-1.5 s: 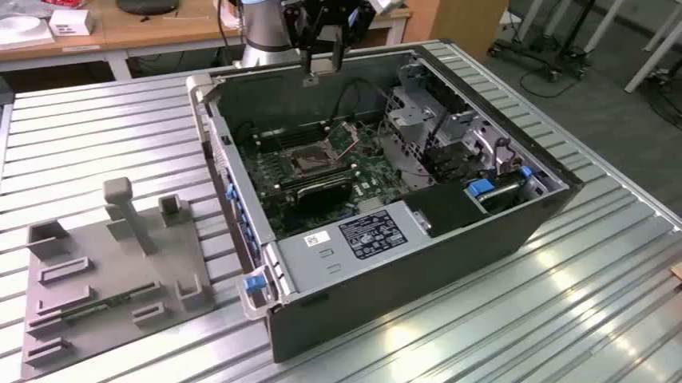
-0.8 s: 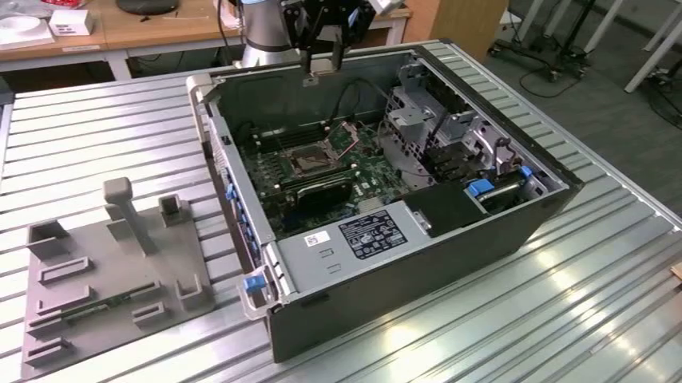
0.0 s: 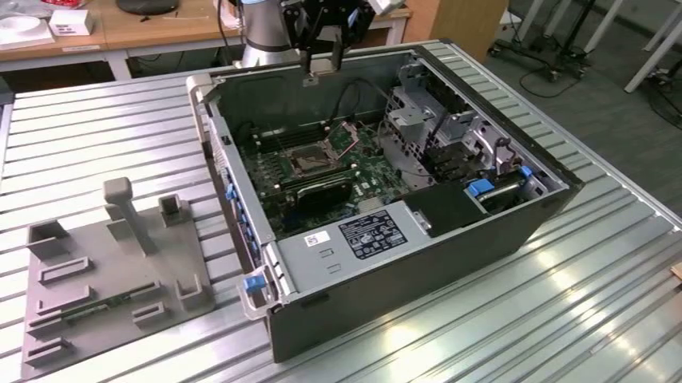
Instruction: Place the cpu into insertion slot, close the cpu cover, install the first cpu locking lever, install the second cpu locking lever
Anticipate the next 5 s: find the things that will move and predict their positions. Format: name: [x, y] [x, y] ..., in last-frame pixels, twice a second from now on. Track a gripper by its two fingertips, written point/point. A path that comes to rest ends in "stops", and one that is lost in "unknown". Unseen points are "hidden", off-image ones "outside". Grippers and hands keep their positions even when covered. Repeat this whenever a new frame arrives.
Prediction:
square silver CPU: [322, 66] [321, 67] [321, 68] [321, 69] [321, 70] [321, 73] [320, 76] [320, 78] [320, 79] stops
gripper: [333, 72]/[307, 75] [333, 72]/[307, 76] [333, 74]/[307, 78] [333, 75]/[307, 79] [333, 76]/[307, 80] [332, 78]/[307, 82] [332, 82]/[307, 86] [332, 82]/[307, 86] stops

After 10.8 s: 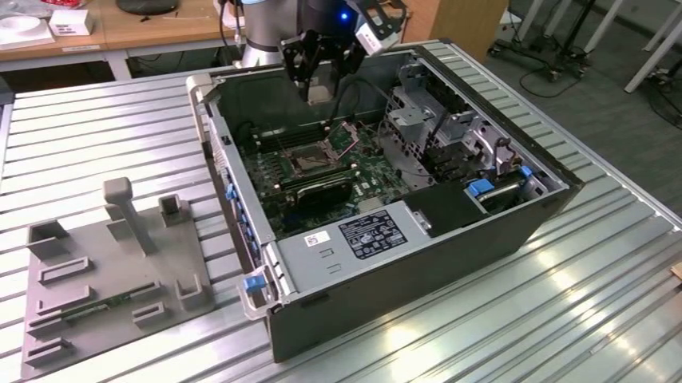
square silver CPU: [319, 95] [319, 95] [319, 97] [318, 99] [318, 102] [318, 106] [318, 109] [317, 112] [317, 114] stops
gripper: [330, 98]/[306, 102] [330, 99]/[306, 103] [330, 99]/[306, 104] [330, 101]/[305, 106] [329, 105]/[305, 110] [328, 109]/[305, 114] [328, 111]/[305, 116] [328, 113]/[304, 118] stops

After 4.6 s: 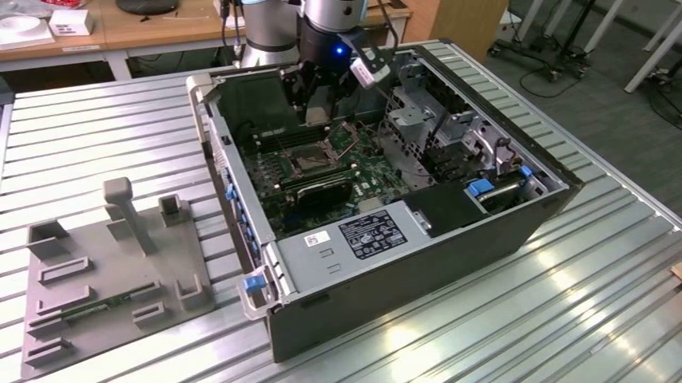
square silver CPU: [317, 116] [317, 118] [317, 121] [317, 124] [316, 128] [315, 131] [315, 134] [315, 137] stops
gripper: [327, 117]/[304, 122] [327, 118]/[304, 123] [327, 121]/[304, 126] [327, 125]/[304, 130] [327, 129]/[304, 134] [326, 132]/[304, 137] [326, 135]/[304, 140] [326, 138]/[304, 143] stops

